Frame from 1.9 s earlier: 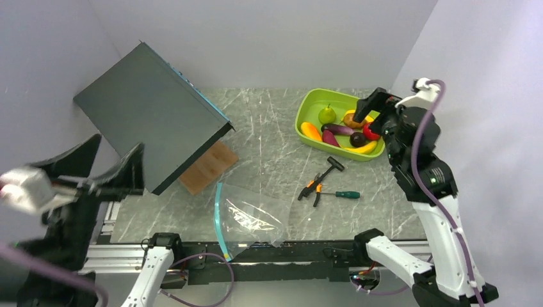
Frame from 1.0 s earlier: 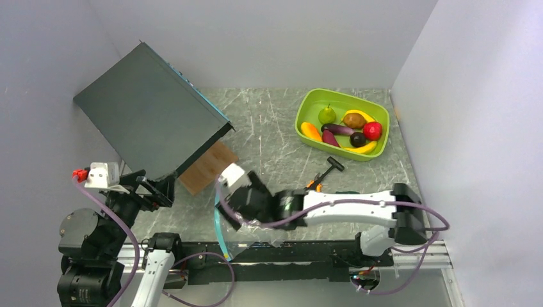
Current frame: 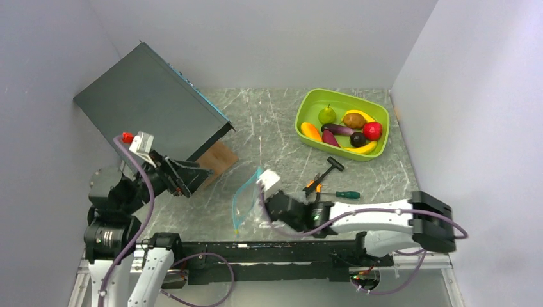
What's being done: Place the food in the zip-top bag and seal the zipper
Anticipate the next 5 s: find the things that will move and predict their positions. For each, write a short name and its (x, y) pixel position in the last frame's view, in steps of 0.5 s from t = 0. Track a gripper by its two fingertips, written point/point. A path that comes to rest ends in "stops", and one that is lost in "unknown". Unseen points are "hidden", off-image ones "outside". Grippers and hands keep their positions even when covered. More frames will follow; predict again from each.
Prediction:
clear zip-top bag with blue zipper: (266, 208) (294, 184) (291, 193) (287, 195) (254, 188) (254, 189) (255, 191) (249, 191) (244, 192) (245, 193) (252, 195)
robot's left gripper: (198, 163)/(213, 169) (257, 157)/(274, 170) (253, 168)/(270, 176) (268, 183)/(269, 183) (251, 181)/(251, 181) (247, 185)/(247, 185) (247, 187)/(247, 187) (227, 190)/(239, 191) (234, 193)/(234, 193) (222, 193)/(222, 193) (232, 192)/(232, 192)
robot's right gripper: (261, 201)/(262, 200) (289, 176)/(289, 176) (287, 188)/(287, 188) (284, 190)/(285, 190) (273, 189)/(291, 180) (259, 188)/(276, 183) (264, 187)/(264, 187) (256, 187)/(257, 187) (255, 187)/(256, 187) (252, 197)/(253, 197) (266, 177)/(280, 170)

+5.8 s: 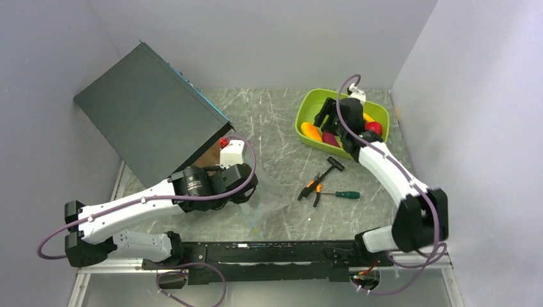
clear zip-top bag with blue zipper: (263, 198) (255, 190) (255, 189) (259, 190) (261, 190) (262, 191) (262, 191) (262, 190) (262, 187) (259, 181) (259, 183)
green pear: (327, 114) hidden (327, 114) (326, 115) (319, 111) (300, 130) (277, 168) (261, 190) (259, 190) (267, 187) (264, 188)
robot's left gripper: (241, 187)/(241, 187) (234, 178)/(234, 178) (237, 179)/(237, 179) (241, 180)/(241, 180) (244, 182)/(244, 182) (244, 181)/(244, 181) (243, 183)/(243, 183) (245, 183)/(245, 183) (244, 183)/(244, 183) (251, 181)/(251, 181) (250, 182)/(250, 182)
robot's right gripper: (316, 117)/(333, 124) (314, 113)/(334, 116) (319, 116)/(339, 116) (325, 110)/(331, 110) (326, 103)/(333, 104) (299, 125)/(304, 126) (283, 163)/(285, 160) (266, 185)/(267, 179) (265, 183)/(266, 178) (273, 181)/(277, 177) (264, 186)/(277, 174)

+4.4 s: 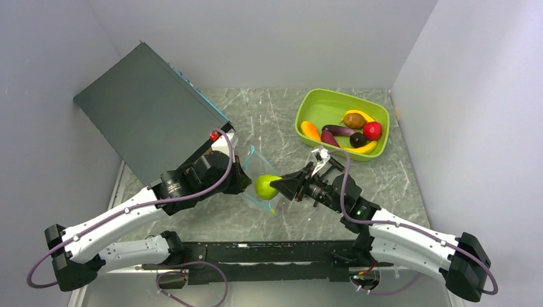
green pear: (268, 187) (265, 187) (260, 191) (258, 192) (254, 192) (251, 190) (249, 190) (249, 191) (252, 191) stops
robot's right gripper: (272, 181)/(276, 178) (267, 183)/(273, 178) (264, 184)/(280, 171) (260, 186)/(277, 173) (256, 184)/(273, 172) (256, 177)/(277, 162) (302, 109)/(329, 111) (328, 105)/(349, 116) (328, 119)/(347, 131) (330, 115)/(343, 131) (334, 119)/(344, 136)

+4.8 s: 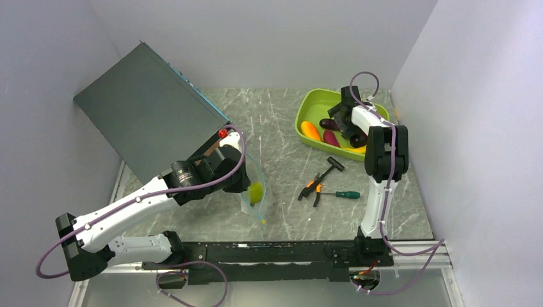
long purple eggplant: (336, 126) (337, 128) (327, 123) (299, 123) (265, 152) (250, 176) (257, 184) (257, 192) stops
robot's right gripper: (333, 119)/(343, 135) (336, 126)/(340, 134) (335, 112)/(340, 119) (295, 114)/(303, 115) (257, 162)/(261, 153) (243, 185)/(247, 173) (250, 189)/(256, 178) (252, 194)/(264, 176) (256, 183)/(264, 174) (253, 177)/(270, 163) (264, 184)/(264, 184)

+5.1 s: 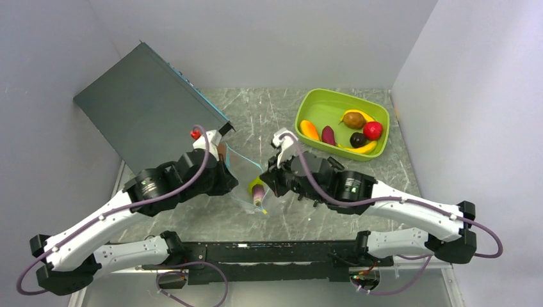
clear zip-top bag with blue zipper: (249, 184) (248, 192) (250, 193) (240, 192) (248, 195) (249, 199) (247, 198) (243, 196) (251, 195) (261, 192) (250, 191)
green pear: (256, 187) (242, 199) hidden (226, 200) (252, 195) (253, 196) (251, 198) (243, 199) hidden (265, 191) (255, 196)
long purple eggplant: (258, 194) (244, 209) (259, 202) (234, 209) (252, 207) (250, 209) (249, 210) (245, 209) (240, 207) (259, 201) (247, 205)
robot's left gripper: (237, 182)/(237, 182) (244, 187)/(244, 187) (242, 192)/(242, 192) (242, 189)/(242, 189) (240, 192)/(240, 192) (240, 193)/(240, 193) (240, 189)/(240, 189) (242, 190)/(242, 190) (261, 183)/(261, 183) (258, 180)/(258, 180) (251, 183)/(251, 183)
robot's right gripper: (261, 176)/(261, 176) (255, 185)/(255, 185) (258, 185)/(259, 185) (260, 180)/(260, 179) (257, 182)/(262, 179) (268, 147)/(279, 142) (312, 113)/(326, 117) (313, 124)/(334, 127) (324, 130)/(342, 133) (323, 135)/(334, 137) (318, 115)/(330, 117)

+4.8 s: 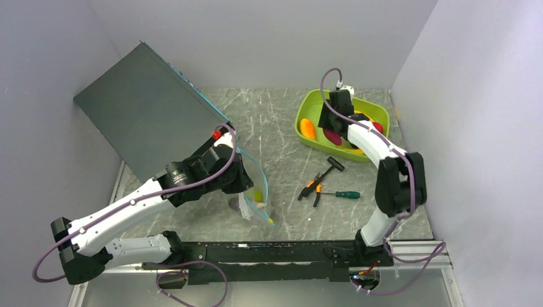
clear zip-top bag with blue zipper: (250, 191) (250, 193) (256, 194) (261, 194) (261, 193) (260, 195) (260, 198) stops
green pear: (255, 196) (253, 197) (259, 196) (266, 196) (267, 198) (266, 201) stops
long purple eggplant: (247, 204) (246, 206) (254, 207) (260, 207) (257, 209) (256, 209) (256, 210) stops
magenta sweet potato: (332, 135) (292, 145) (264, 165) (256, 171) (256, 178) (254, 195) (253, 203) stops
robot's left gripper: (252, 184)/(252, 184) (248, 184)/(248, 184) (249, 187)/(249, 187) (256, 185)/(256, 185) (258, 185)/(258, 185) (258, 186)/(258, 186) (255, 190)/(255, 190) (255, 192)/(255, 192) (258, 194)/(258, 194) stops
robot's right gripper: (322, 123)/(334, 125) (288, 127)/(297, 125) (256, 166)/(256, 153) (248, 171)/(250, 160) (246, 165)/(256, 151) (250, 158)/(264, 145) (279, 121)/(301, 117) (304, 110)/(325, 113) (303, 128)/(322, 130) (303, 131)/(316, 133) (316, 114)/(330, 116)

